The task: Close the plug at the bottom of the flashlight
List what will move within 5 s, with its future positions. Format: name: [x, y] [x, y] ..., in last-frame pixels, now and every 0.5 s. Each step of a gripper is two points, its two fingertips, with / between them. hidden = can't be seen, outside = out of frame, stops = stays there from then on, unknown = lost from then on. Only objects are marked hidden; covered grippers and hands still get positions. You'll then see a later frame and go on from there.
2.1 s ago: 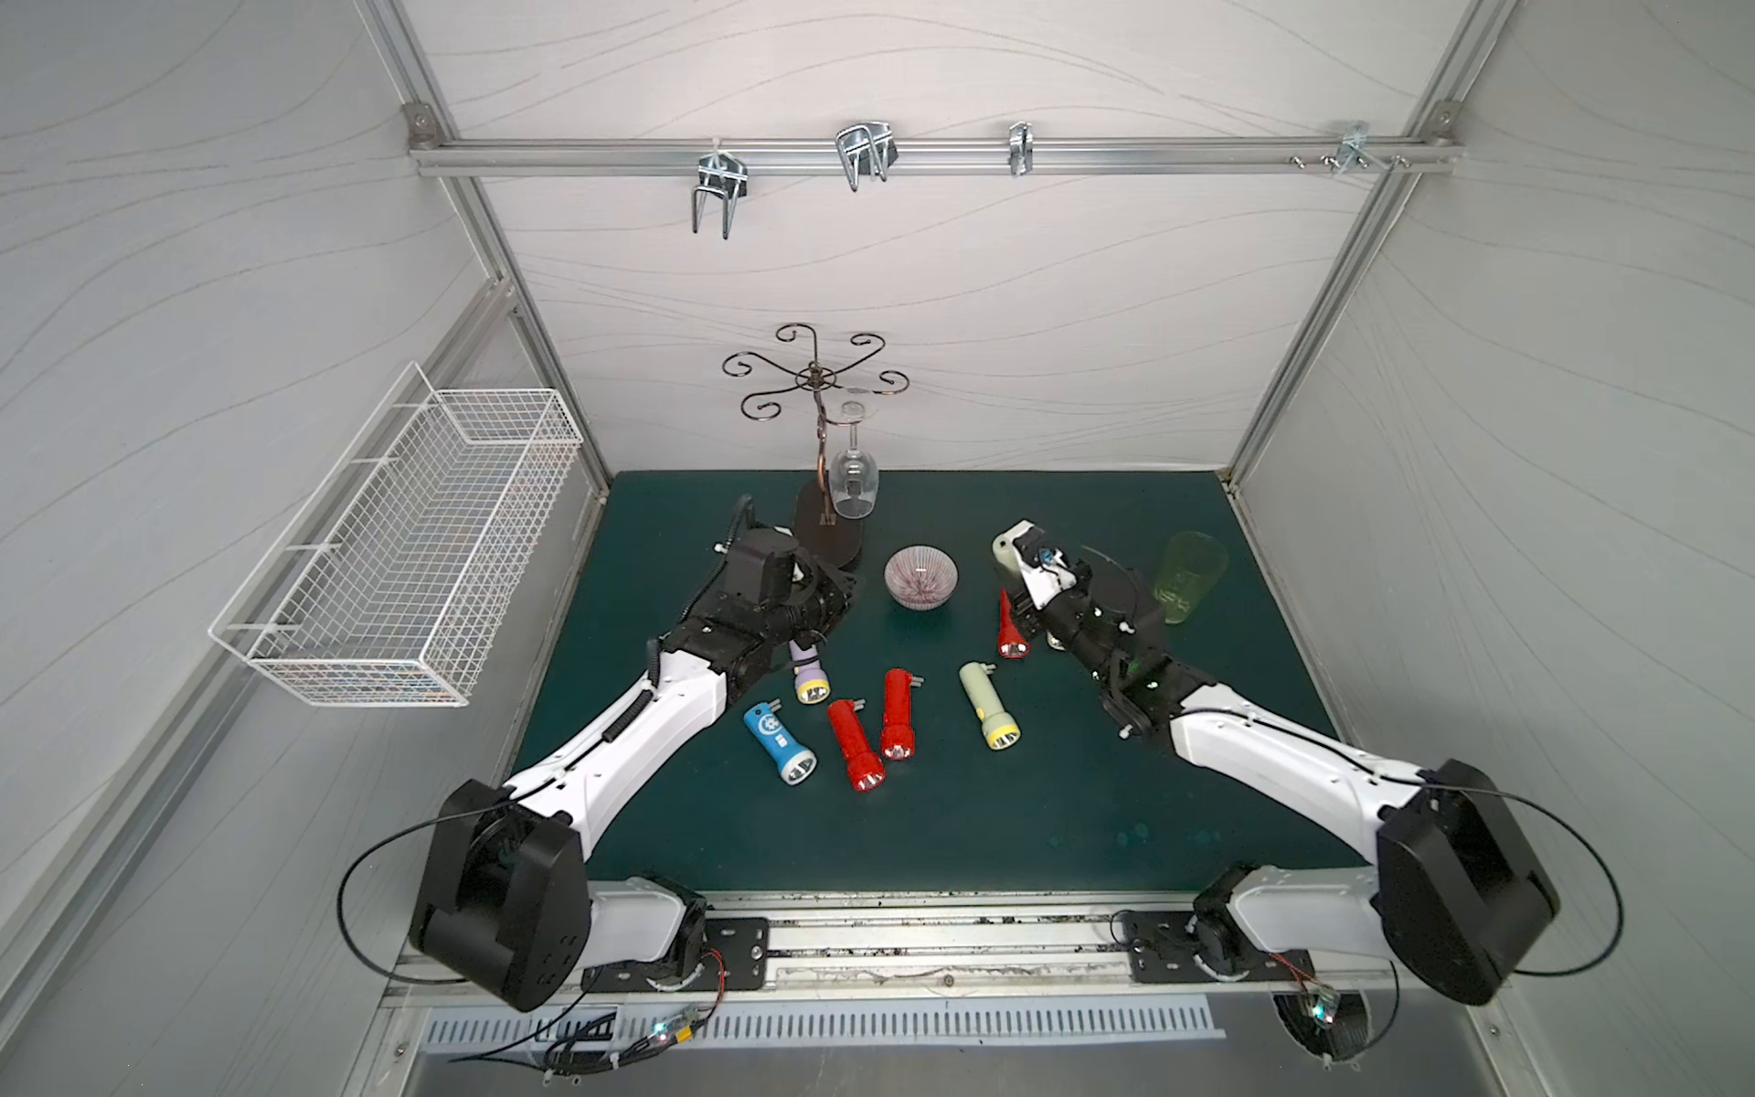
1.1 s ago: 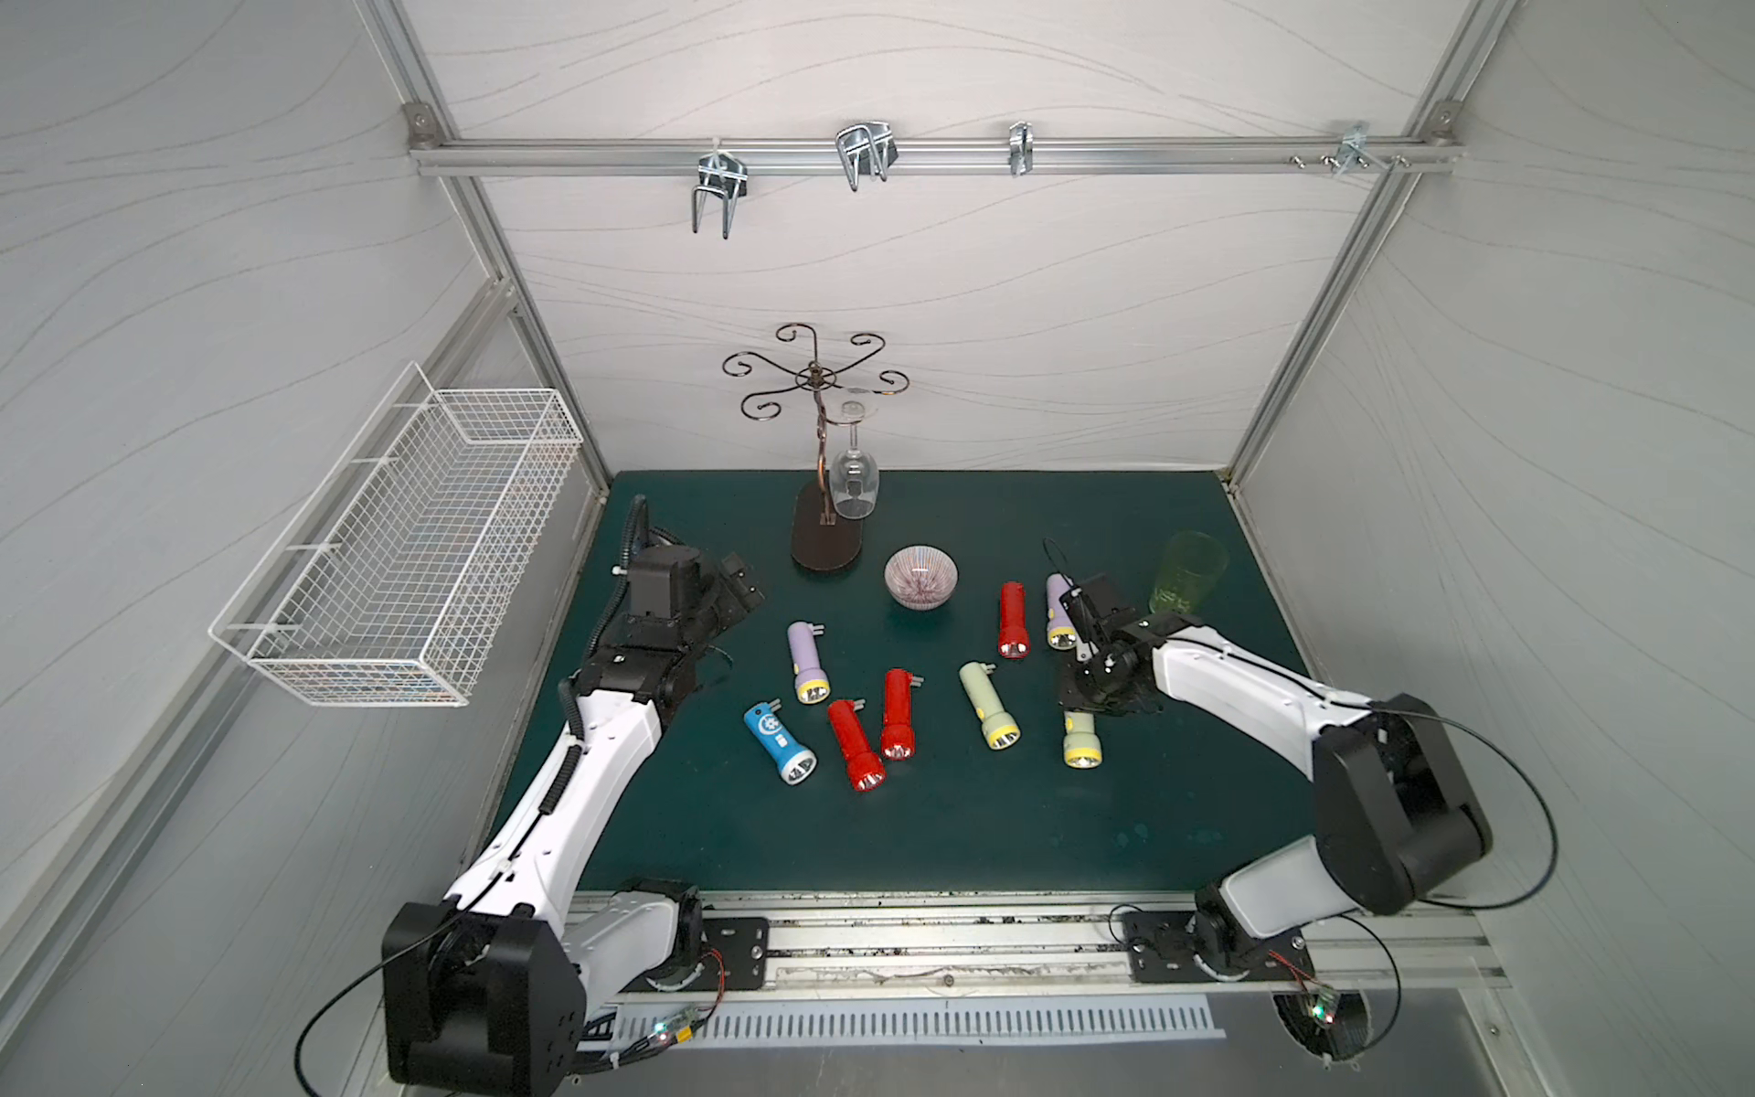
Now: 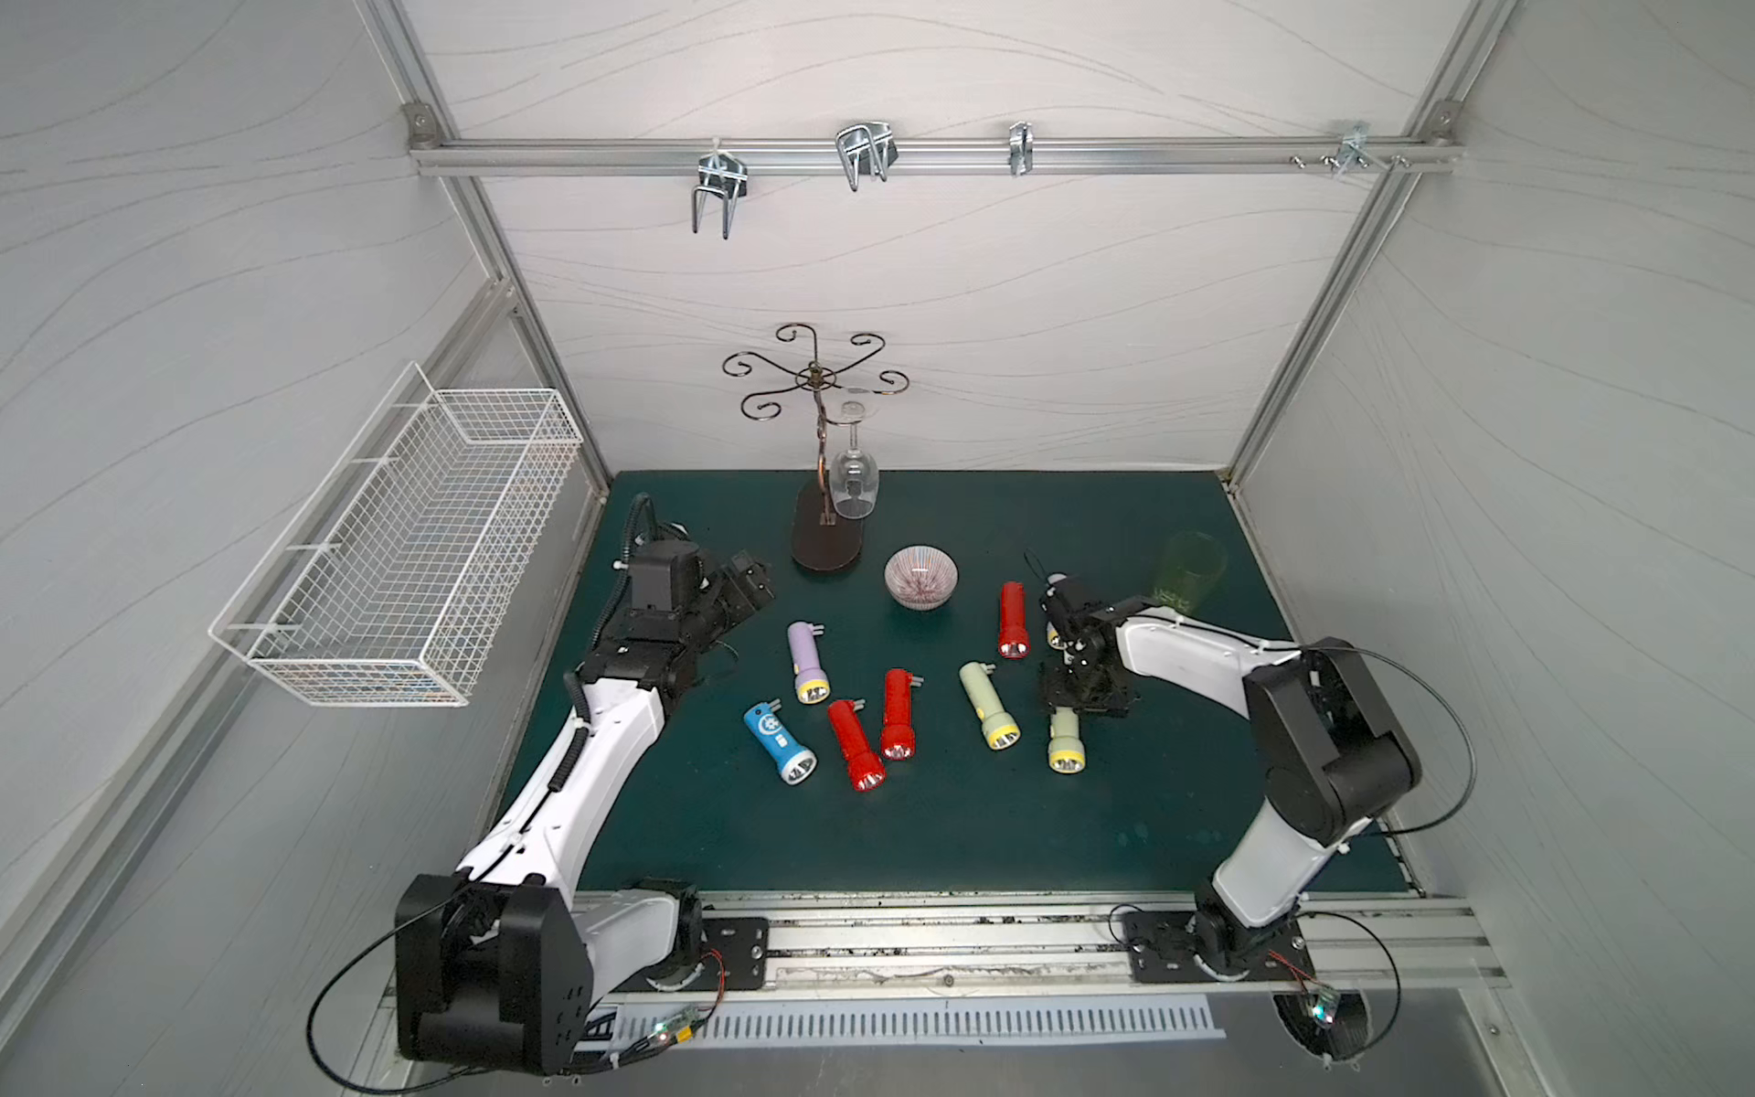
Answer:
pale yellow flashlight: [987, 705] [987, 705] [987, 705] [988, 676] [992, 562] stops
left gripper: [771, 579]/[768, 590] [784, 579]/[782, 590] [812, 582]/[810, 592] [835, 576]/[833, 587] [868, 543]/[865, 553] [891, 529]/[888, 537] [919, 513]/[916, 521] [931, 510]/[928, 518] [949, 521]/[947, 530] stops
right gripper: [1045, 705]/[1089, 705] [1020, 686]/[1072, 680] [988, 695]/[1030, 686] [969, 676]/[1000, 664] [983, 574]/[1005, 554] stops

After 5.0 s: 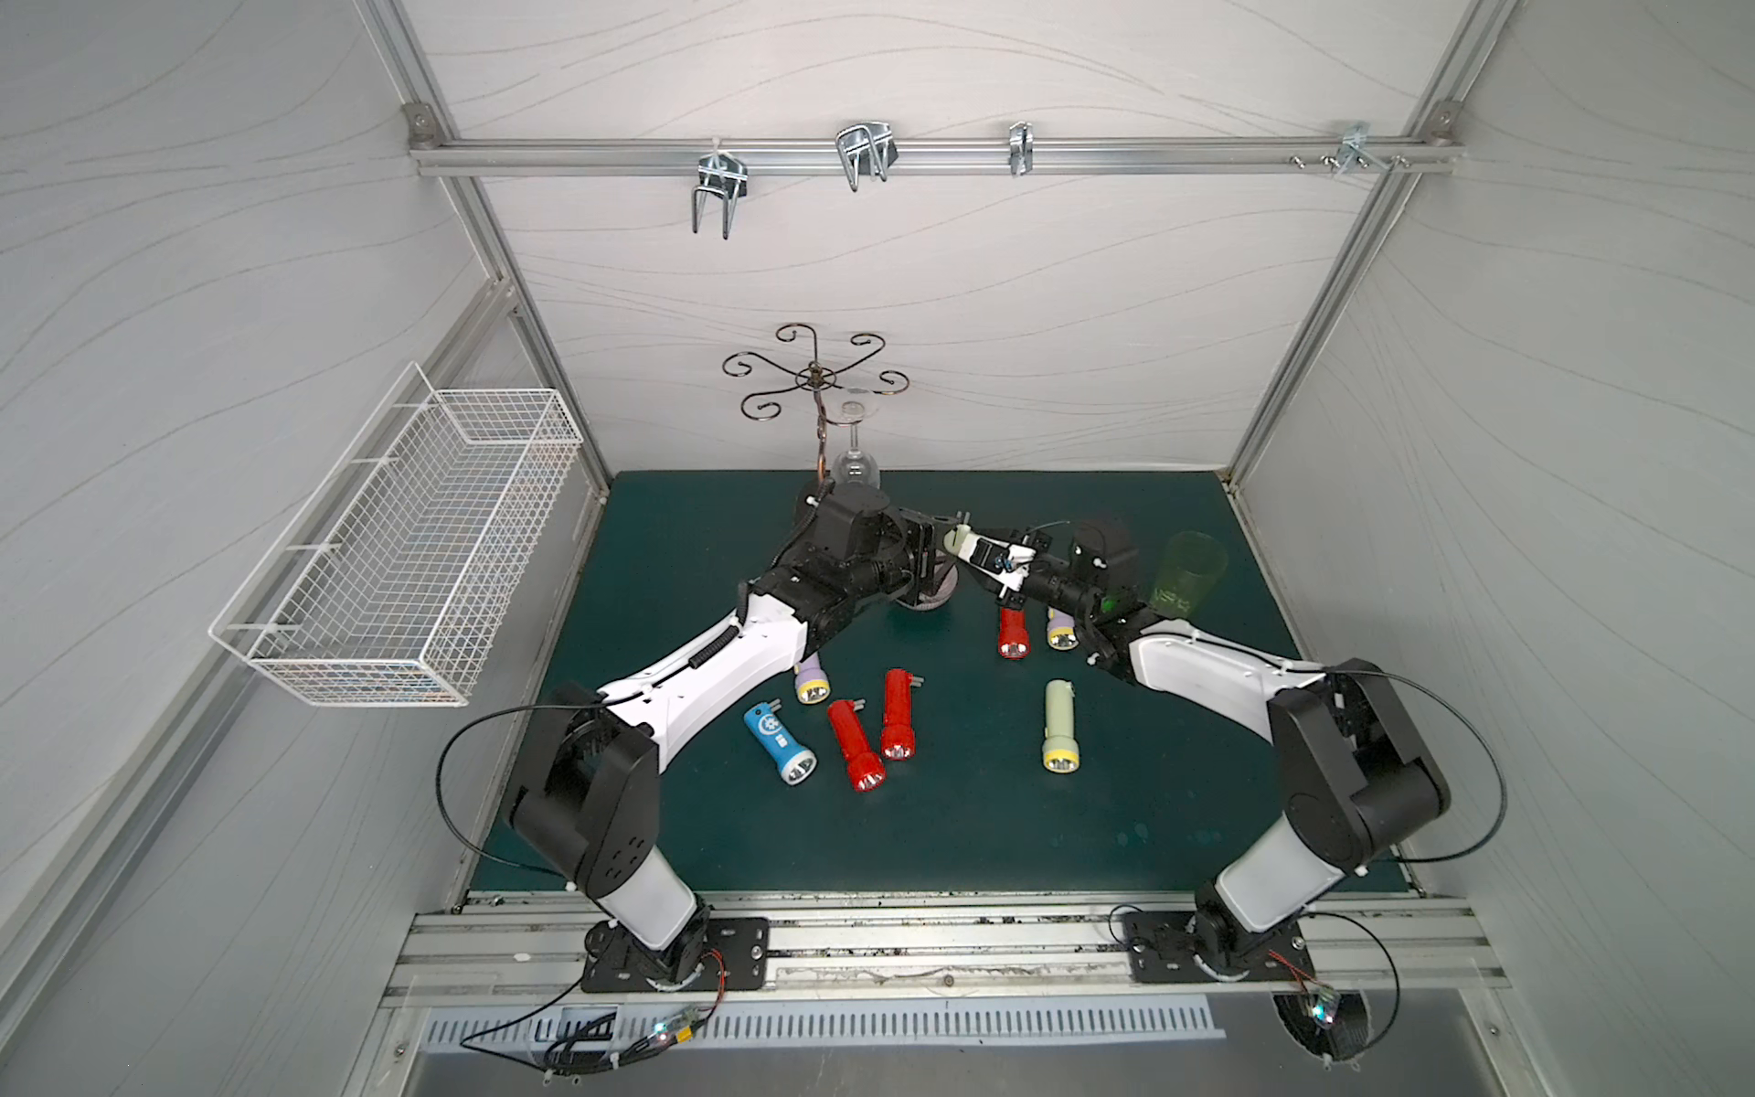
pale yellow flashlight: [987, 559] [990, 559] [992, 557] [993, 557] [990, 580] [1018, 620] [1030, 680] [1018, 717] stops
left gripper: [957, 521]/[954, 529] [962, 521]/[960, 529] [962, 526]/[960, 534] [955, 534]/[952, 542] [883, 581]/[880, 589] [843, 571]/[841, 582] [806, 573]/[803, 584] [784, 571]/[782, 582] [782, 570]/[780, 581] [777, 573]/[775, 584] [768, 576]/[765, 587]
right gripper: [987, 573]/[998, 551] [990, 573]/[1001, 551] [990, 571]/[1004, 549] [990, 570]/[1004, 548] [982, 593]/[1004, 574] [1003, 625]/[1034, 614] [1013, 674]/[1046, 671] [1001, 707]/[1036, 706] [992, 713]/[1032, 713] [958, 709]/[1002, 709] [915, 704]/[959, 704]

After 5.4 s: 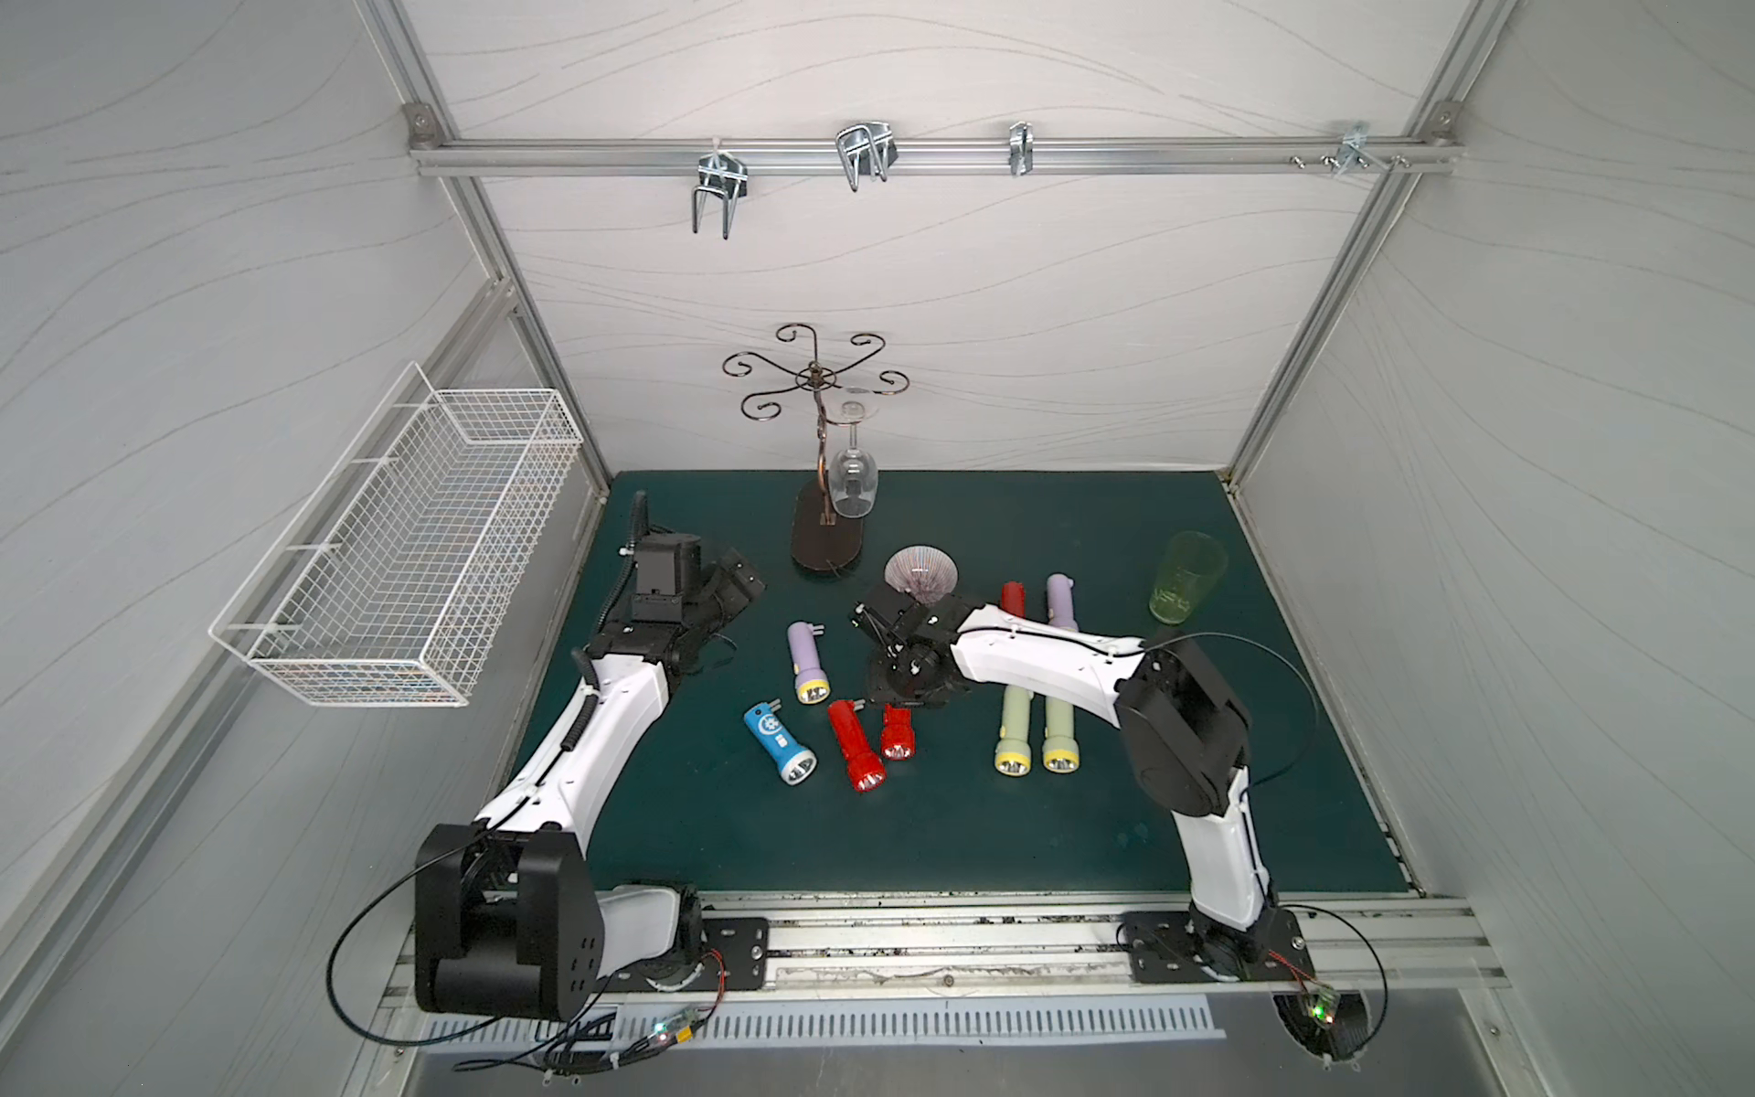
red flashlight: [899, 713] [915, 722] [940, 736] [950, 736] [958, 705] [975, 581] [1001, 532] [1003, 541] stops
left gripper: [760, 579]/[757, 590] [760, 577]/[757, 588] [760, 576]/[757, 587] [760, 575]/[757, 586] [772, 570]/[769, 581] [821, 552]/[818, 563] [892, 519]/[890, 529] [943, 498]/[940, 507] [961, 503]/[959, 512] [977, 508]/[974, 516] [978, 511]/[976, 519]
right gripper: [877, 699]/[921, 699] [895, 710]/[933, 708] [921, 724]/[956, 721] [931, 723]/[966, 720] [940, 697]/[972, 690] [963, 589]/[992, 574] [993, 544]/[1012, 523] [1000, 554]/[1011, 530] stops

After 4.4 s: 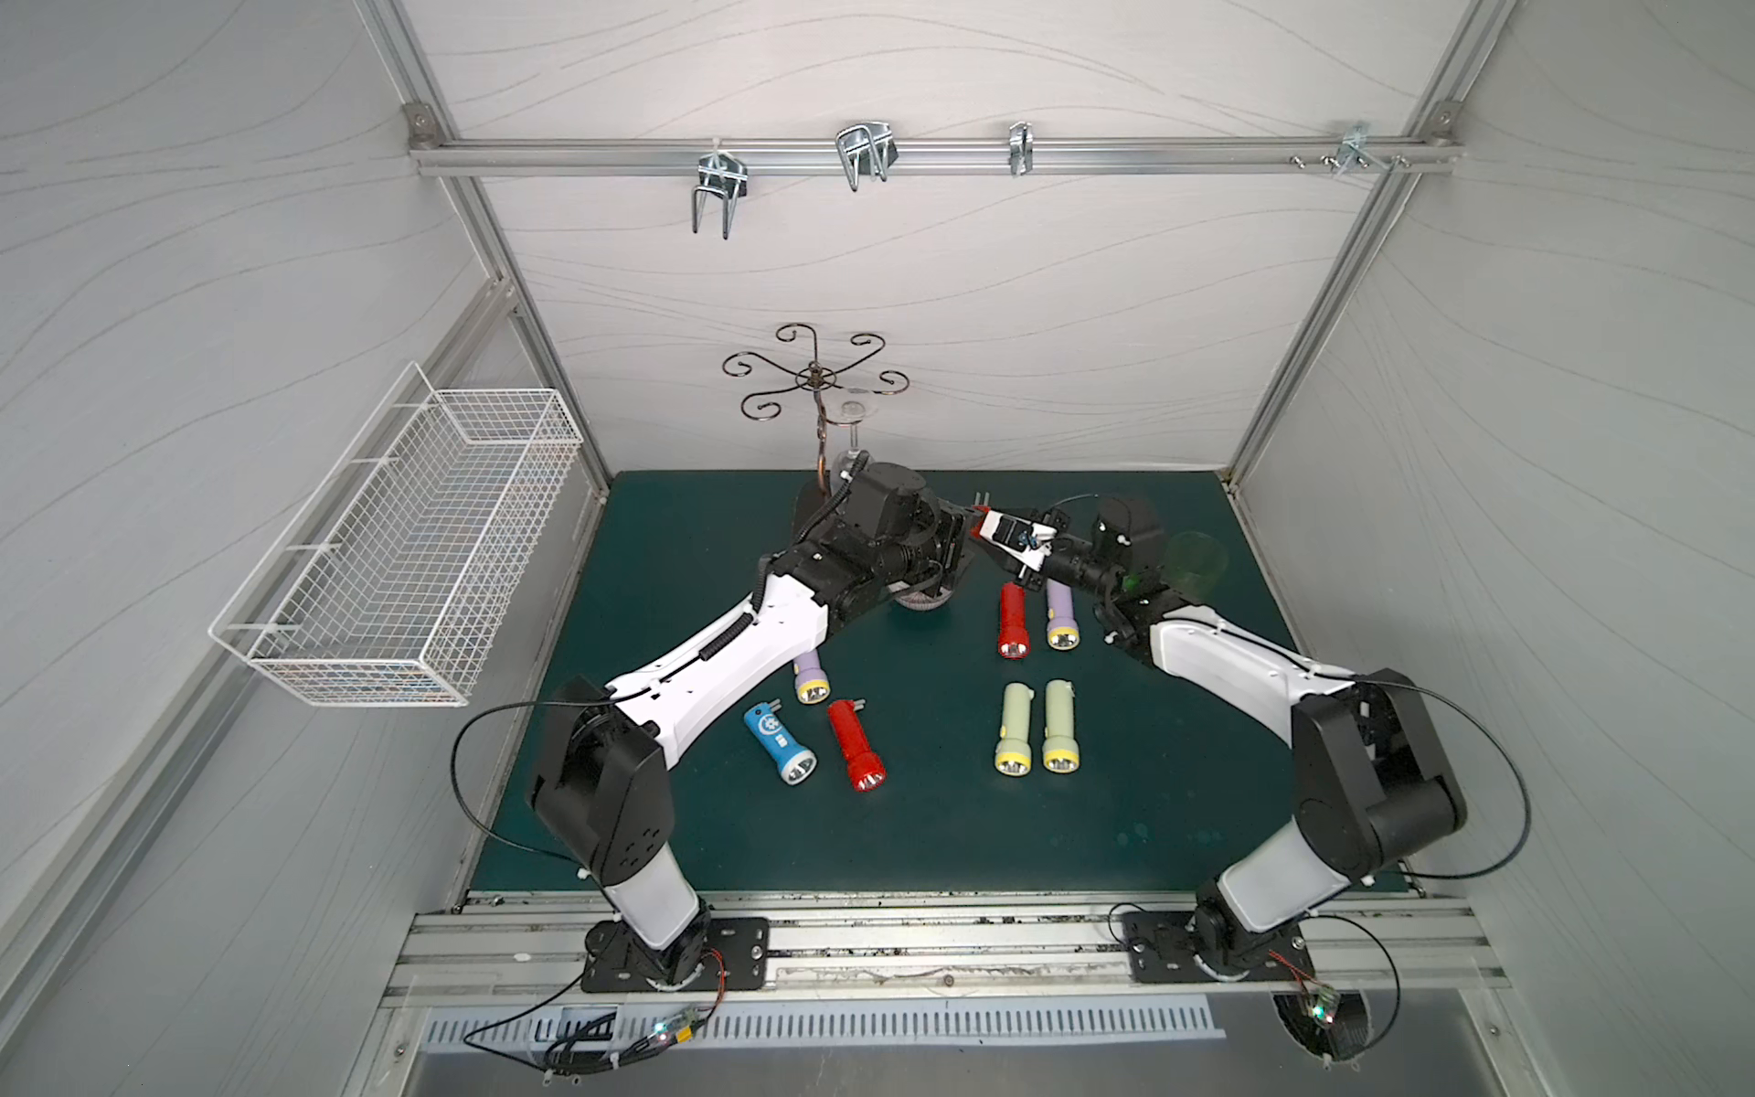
red flashlight: [1012, 543] [1009, 548] [1009, 551] [1003, 549] [998, 547] [994, 551] [986, 589] [973, 646] [960, 704] [948, 730] [943, 732]
left gripper: [976, 507]/[973, 516] [979, 510]/[976, 518] [976, 516]/[973, 524] [960, 535]/[957, 543] [944, 554]/[941, 563] [880, 575]/[877, 585] [806, 578]/[803, 589] [772, 575]/[769, 586] [755, 578]/[752, 589] stops
right gripper: [1006, 557]/[1020, 535] [1004, 562]/[1017, 538] [1004, 565]/[1017, 540] [999, 564]/[1014, 540] [994, 563]/[1010, 540] [986, 566]/[1007, 545] [972, 596]/[1001, 583] [957, 644]/[991, 638] [943, 693]/[978, 692] [931, 711]/[972, 711] [924, 702]/[969, 702]

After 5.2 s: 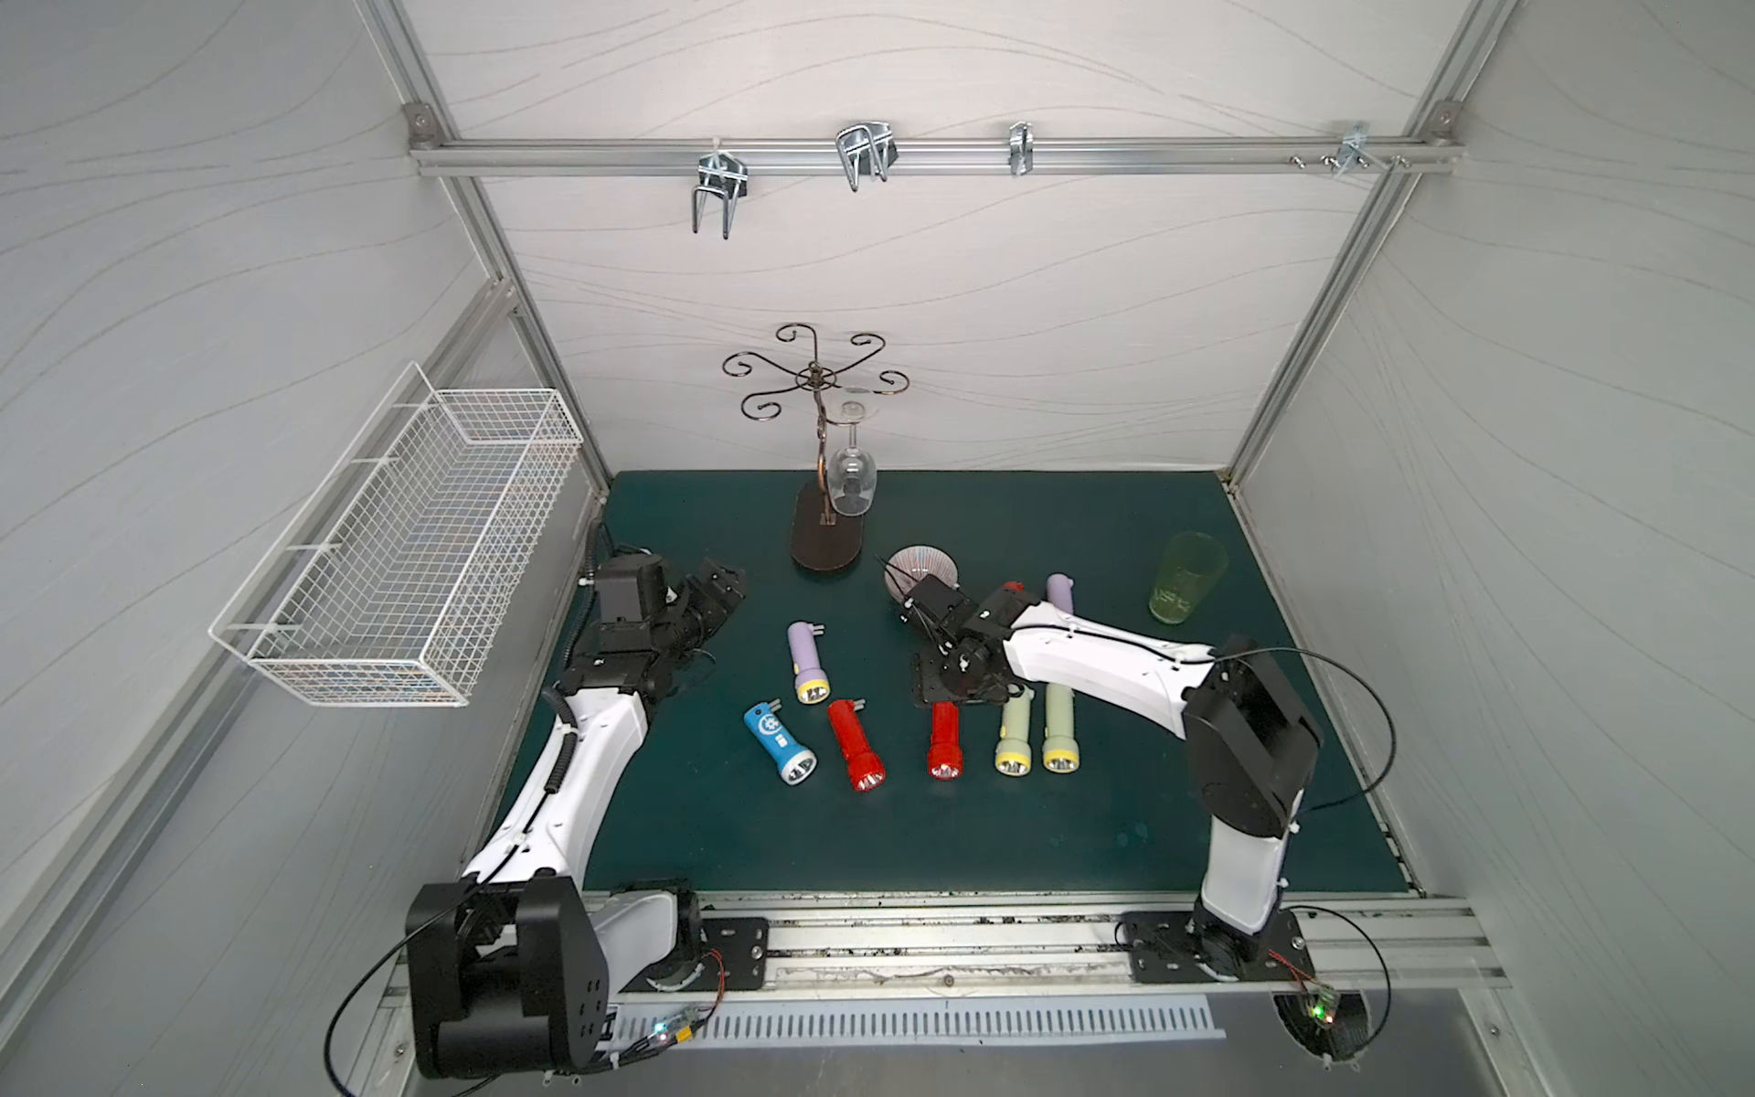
red flashlight: [856, 746] [856, 746] [858, 745] [863, 739] [885, 698] [949, 602] [965, 596] [971, 591] stops
left gripper: [743, 579]/[740, 590] [728, 584]/[725, 595] [726, 584]/[723, 595] [724, 584]/[722, 595] [737, 582]/[734, 593] [791, 570]/[788, 581] [865, 557]/[863, 565] [912, 548]/[909, 556] [931, 546]/[928, 554] stops
right gripper: [921, 697]/[968, 697] [834, 727]/[878, 715] [831, 736]/[872, 724] [841, 733]/[874, 721] [864, 692]/[897, 677] [937, 606]/[964, 589] [958, 608]/[974, 585] [965, 605]/[977, 580] stops

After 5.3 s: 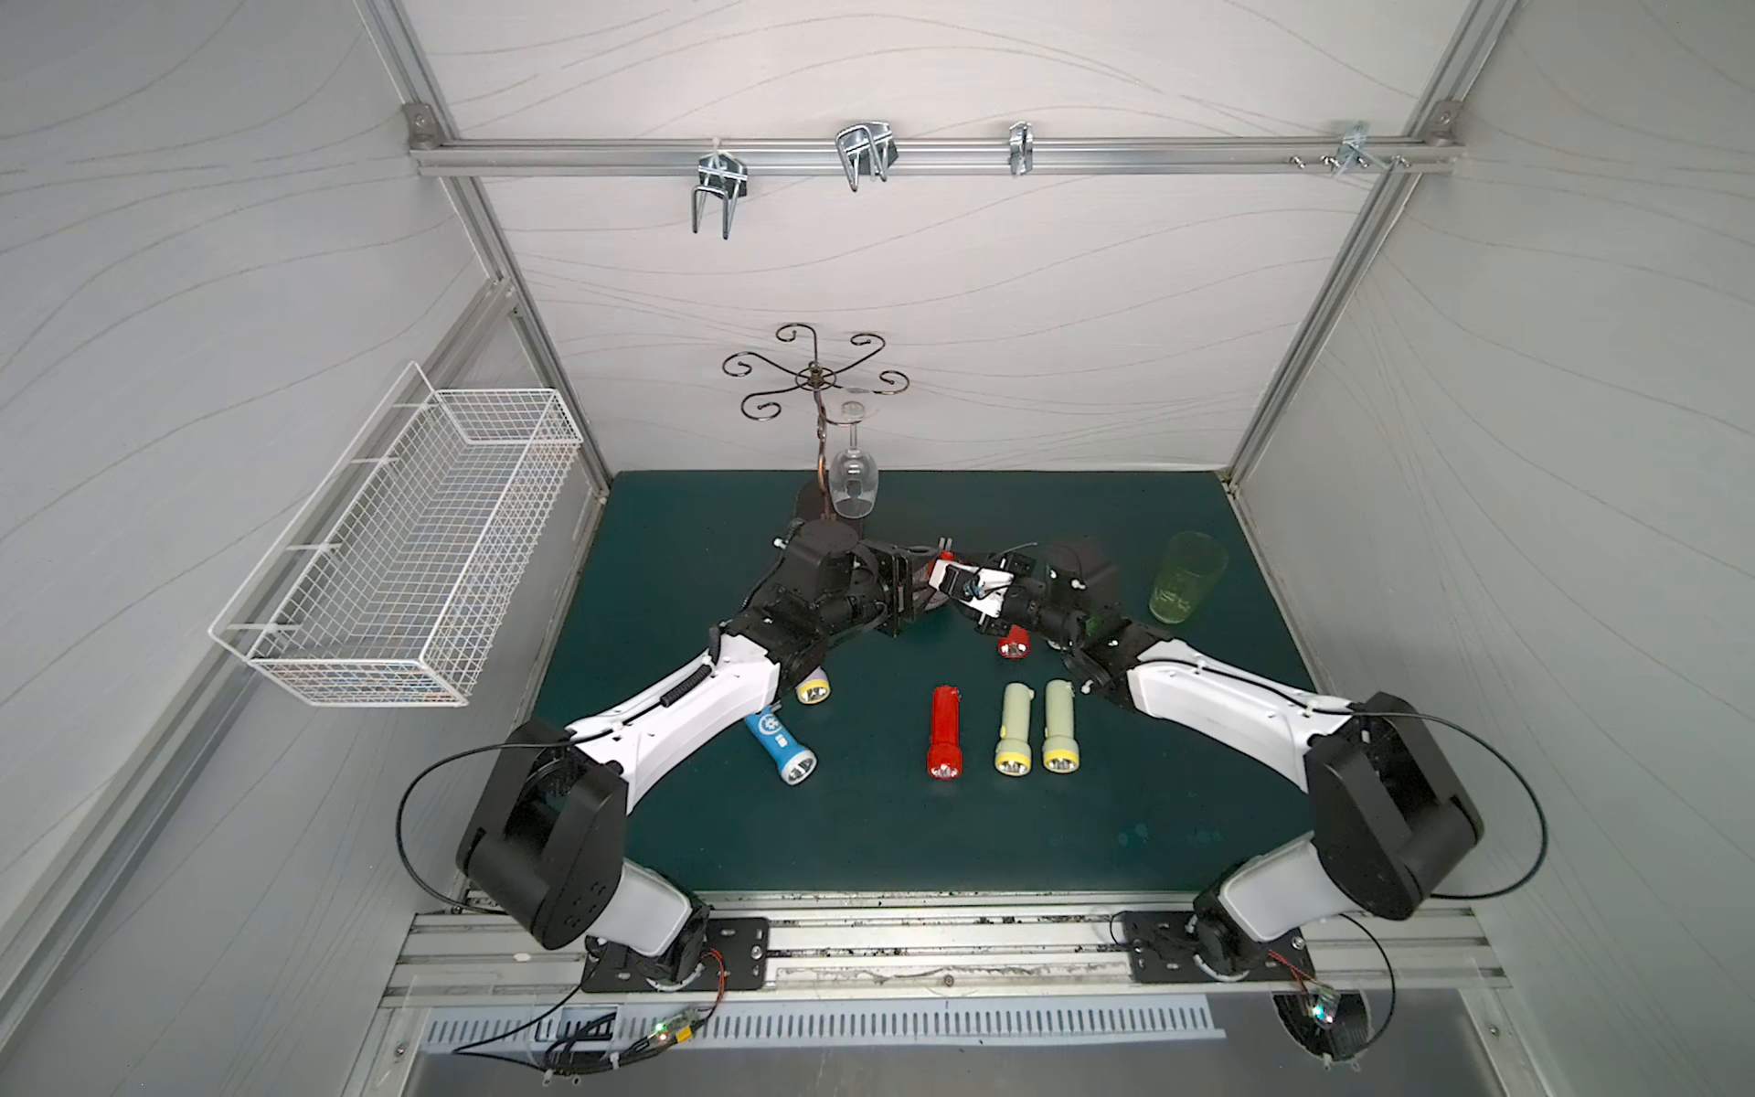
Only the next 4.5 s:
red flashlight: [973, 581] [976, 575] [978, 573] [975, 589] [993, 595] [1044, 608] [1100, 664] [1119, 713] stops
left gripper: [943, 546]/[941, 554] [943, 546]/[941, 554] [943, 546]/[941, 554] [926, 570]/[923, 578] [889, 589]/[886, 597] [845, 586]/[842, 596] [839, 573]/[836, 584] [822, 564]/[819, 575] stops
right gripper: [968, 595]/[982, 573] [970, 588]/[984, 566] [973, 587]/[987, 563] [969, 602]/[983, 578] [983, 606]/[1004, 584] [1029, 613]/[1057, 600] [1081, 656]/[1116, 652] [1102, 699]/[1138, 699] stops

